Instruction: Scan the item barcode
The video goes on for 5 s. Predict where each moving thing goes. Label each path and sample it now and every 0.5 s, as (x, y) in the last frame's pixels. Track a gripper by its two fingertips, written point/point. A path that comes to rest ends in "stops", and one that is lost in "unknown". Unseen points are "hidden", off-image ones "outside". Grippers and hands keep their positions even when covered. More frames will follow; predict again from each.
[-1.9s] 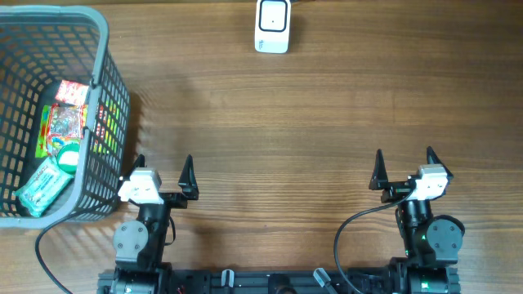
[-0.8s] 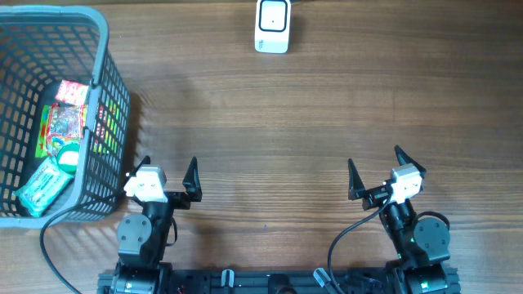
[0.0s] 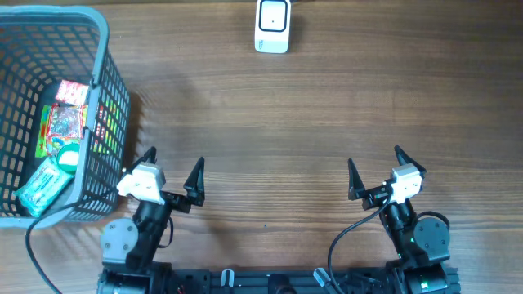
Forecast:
green-lidded jar: (71, 158) (71, 158) (71, 158) (71, 158) (71, 158) (69, 158) hidden hidden (63, 146) (36, 107) (177, 88)
robot's left gripper: (156, 150)/(199, 159) (187, 131)/(224, 145) (65, 91)/(112, 67) (6, 159)/(27, 110) (24, 169)/(44, 123) (60, 181)/(80, 143) (80, 164)/(88, 151) (80, 166)/(89, 151) (63, 154)/(72, 137) (24, 131)/(34, 110) (157, 89)/(171, 77)

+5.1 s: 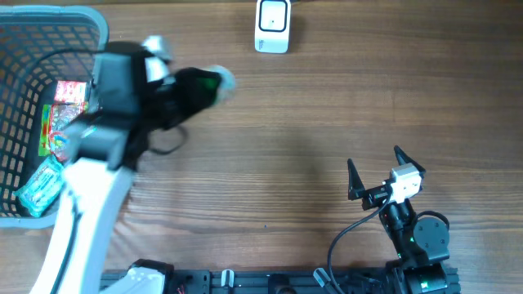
green-lidded jar: (213, 85) (244, 131) (240, 133) stops
robot's left gripper: (197, 92)/(212, 82) (232, 129)/(250, 124) (229, 133)/(250, 127) (218, 124)/(256, 112) (189, 82)/(236, 73) (37, 81)/(81, 43) (29, 143)/(39, 98) (80, 154)/(85, 118) (48, 101)/(48, 101) (60, 124)/(65, 85) (92, 147)/(97, 112)

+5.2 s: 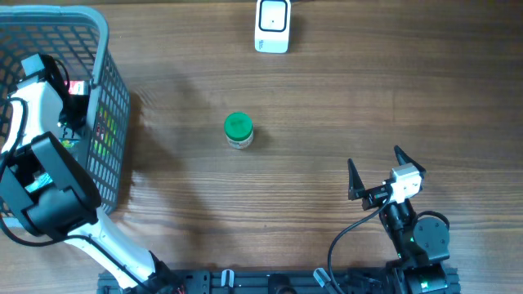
Haribo candy bag: (79, 129) (63, 94) (145, 77) (296, 121) (309, 139) stops
teal wipes pack: (43, 186) (43, 186) (43, 186) (43, 186) (43, 186) (43, 186) (43, 186) (43, 186) (43, 186) (46, 183) (61, 149)
robot's left gripper: (95, 130)/(95, 130) (53, 98)/(53, 98) (167, 41)/(167, 41) (313, 132)/(313, 132) (306, 141)/(330, 134) (197, 72)/(229, 46) (4, 158)/(9, 101) (44, 190)/(37, 154) (56, 191)/(45, 159) (59, 192)/(52, 177) (37, 155)/(30, 134)

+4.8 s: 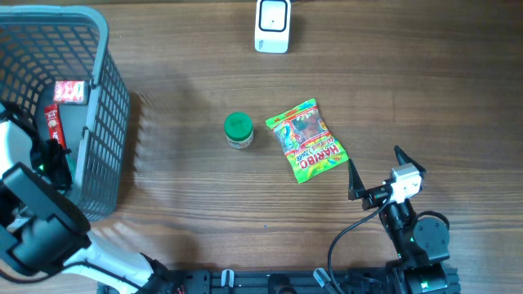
teal wipes pack: (51, 178) (76, 105) (156, 112) (204, 147) (207, 163) (209, 179) (210, 185) stops
red stick sachet: (56, 133) hidden (56, 133) hidden hidden hidden (56, 133) (56, 133) (55, 122) (72, 88) (283, 76)
robot's left gripper: (66, 186)/(63, 170) (35, 104)/(27, 79) (179, 123)/(194, 105) (185, 174)/(200, 160) (191, 175)/(205, 160) (136, 82)/(176, 48) outside (21, 142)/(58, 119) (67, 136)/(67, 136) (20, 80)/(20, 80) (306, 93)/(306, 93)

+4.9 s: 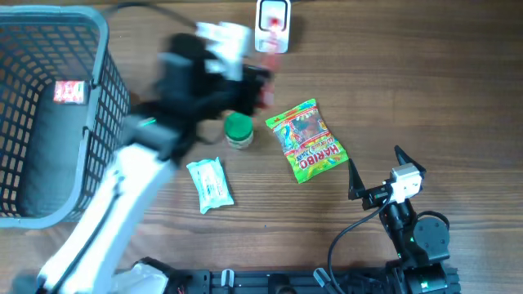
red stick sachet: (270, 63) (332, 126) (360, 164) stops
small pink packet: (70, 92) (70, 92) (70, 92) (70, 92) (70, 92) (70, 92) hidden hidden (18, 29) (180, 119) (279, 180)
robot's left gripper: (269, 75)/(269, 75) (351, 138)/(351, 138) (353, 161)/(368, 165) (330, 163)/(350, 163) (236, 87)/(282, 84) outside/(11, 63) (35, 94)/(77, 88) (57, 91)/(93, 90) (24, 72)/(43, 67) (243, 102)/(259, 109) (265, 176)/(299, 188)

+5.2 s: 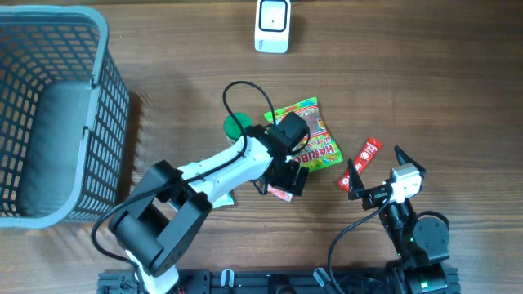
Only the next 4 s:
robot's left gripper: (265, 176)/(300, 187) (243, 118)/(290, 132) outside outside/(13, 113) outside/(21, 233) outside/(66, 242) outside/(73, 237) (83, 186)/(139, 178) (123, 171)/(172, 173)
robot's right gripper: (351, 159)/(394, 147) (351, 159)/(394, 147) (354, 155)/(399, 143) (324, 98)/(358, 80) (279, 91)/(300, 100) (254, 118)/(292, 132) (254, 117)/(270, 153) (243, 101)/(258, 140) (234, 112)/(246, 145)

